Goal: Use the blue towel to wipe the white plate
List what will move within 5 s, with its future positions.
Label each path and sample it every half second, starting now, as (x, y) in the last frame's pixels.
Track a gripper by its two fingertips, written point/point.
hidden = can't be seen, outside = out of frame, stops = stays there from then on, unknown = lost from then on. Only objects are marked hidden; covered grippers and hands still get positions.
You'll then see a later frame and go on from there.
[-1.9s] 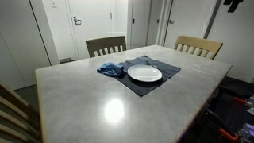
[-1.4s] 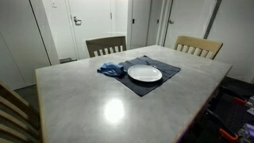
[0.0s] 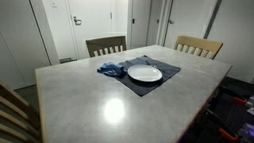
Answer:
gripper: outside outside (135, 6)/(131, 3) (135, 6)/(130, 3) (128, 20)/(122, 18) (122, 30)/(116, 29) (120, 33)/(114, 31) (120, 40)/(112, 40) (121, 50)/(113, 51) (118, 58)/(109, 61) (116, 64)/(105, 67)

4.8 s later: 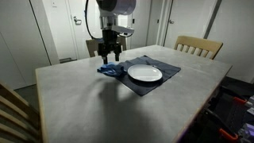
blue towel: (112, 70) (112, 70) (112, 70) (112, 70) (112, 70) (112, 70) (112, 70) (111, 70) (112, 71) (116, 69) (121, 64)
gripper: (117, 62)/(106, 64) (114, 66)/(103, 70) (113, 65)/(102, 69) (115, 62)/(104, 65) (116, 63)/(105, 66) (118, 65)/(108, 69) (117, 67)/(111, 69) (114, 69)/(113, 69) (114, 69)/(114, 69) (118, 64)/(118, 64) (123, 58)/(122, 58)

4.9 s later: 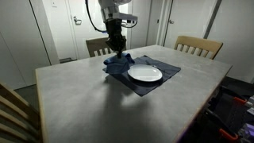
blue towel: (119, 64) (127, 67) (139, 67) (141, 69) (143, 72) (140, 72) (139, 73) (143, 78) (152, 80) (160, 79) (159, 77)
gripper: (121, 58)/(120, 58) (129, 61)/(128, 61) (141, 62)/(141, 62) (145, 65)/(145, 65) (147, 70)/(146, 70) (144, 71)/(143, 71) (141, 71)/(140, 71) (146, 76)/(146, 76) (155, 77)/(154, 77) (164, 76)/(163, 76) (164, 74)/(163, 75)

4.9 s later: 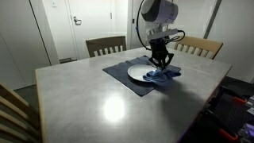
blue towel: (161, 77) (154, 75) (147, 73) (141, 71) (136, 70) (139, 74) (148, 79) (153, 80) (151, 78) (144, 73) (138, 73)
gripper: (165, 74)/(164, 75) (157, 74)/(156, 74) (151, 71)/(150, 71) (140, 70)/(139, 70) (133, 71)/(132, 71) (137, 74)/(137, 74) (152, 75)/(151, 75) (158, 80)/(157, 80) (156, 77)/(155, 77) (148, 72)/(147, 72) (138, 72)/(137, 72)

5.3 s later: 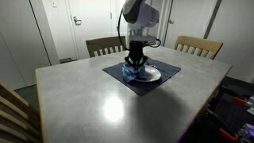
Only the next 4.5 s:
blue towel: (134, 73) (139, 73) (144, 73) (145, 69) (138, 56) (124, 47) (113, 53) (106, 63) (104, 67) (104, 70)
gripper: (137, 74)/(136, 74) (149, 79)/(148, 79) (152, 78)/(152, 78) (148, 67)/(147, 67) (143, 47)/(142, 47) (127, 41)/(127, 41) (116, 48)/(115, 48) (109, 58)/(108, 58) (108, 65)/(108, 65) (111, 69)/(110, 69)

